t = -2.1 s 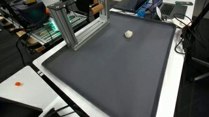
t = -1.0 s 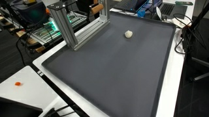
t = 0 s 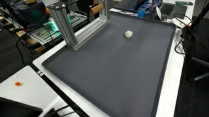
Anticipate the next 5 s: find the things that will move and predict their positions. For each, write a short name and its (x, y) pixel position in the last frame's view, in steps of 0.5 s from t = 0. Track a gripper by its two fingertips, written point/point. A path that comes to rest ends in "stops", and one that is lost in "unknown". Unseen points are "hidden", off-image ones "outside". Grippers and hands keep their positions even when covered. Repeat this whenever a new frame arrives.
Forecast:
wooden hand roller: (96, 6) (96, 6) (96, 6) (97, 6) (100, 4) (110, 3) (123, 5) (129, 8) (127, 11) (126, 17) (127, 23)
black robot gripper: outside outside outside outside outside outside outside outside (123, 2)/(128, 0) (124, 6)/(128, 4) (124, 13)/(128, 11)

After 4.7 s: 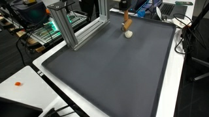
wooden hand roller: (126, 20) (127, 25) (130, 28) (132, 29) (131, 29) (130, 29) (129, 28) (128, 28) (126, 27) (128, 28) (129, 28)
black robot gripper: (124, 9)/(128, 7) (125, 15)/(129, 13) (128, 19)/(132, 17) (130, 20)/(134, 18) (128, 20)/(133, 18) (127, 20)/(131, 18) (126, 19)/(130, 17) (125, 19)/(129, 17) (123, 18)/(128, 16) (124, 19)/(129, 17) (126, 19)/(130, 17)

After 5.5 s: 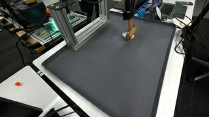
wooden hand roller: (131, 28) (131, 28) (130, 28) (130, 28) (131, 28) (129, 28) (129, 28) (127, 27) (127, 27) (129, 28) (131, 27)
black robot gripper: (127, 20)/(132, 18) (127, 19)/(131, 17) (127, 19)/(131, 17) (126, 19)/(131, 17) (127, 20)/(131, 18) (123, 20)/(126, 18) (122, 20)/(126, 18) (120, 19)/(124, 16) (120, 19)/(124, 16) (121, 21)/(125, 18) (123, 21)/(127, 17)

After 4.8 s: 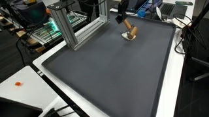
wooden hand roller: (130, 28) (131, 25) (128, 17) (119, 12) (111, 7) (105, 4) (102, 4) (100, 4) (99, 4) (98, 5) (97, 6)
black robot gripper: (122, 21)/(126, 18) (123, 17)/(127, 14) (120, 7)/(124, 4) outside outside outside outside outside outside outside outside

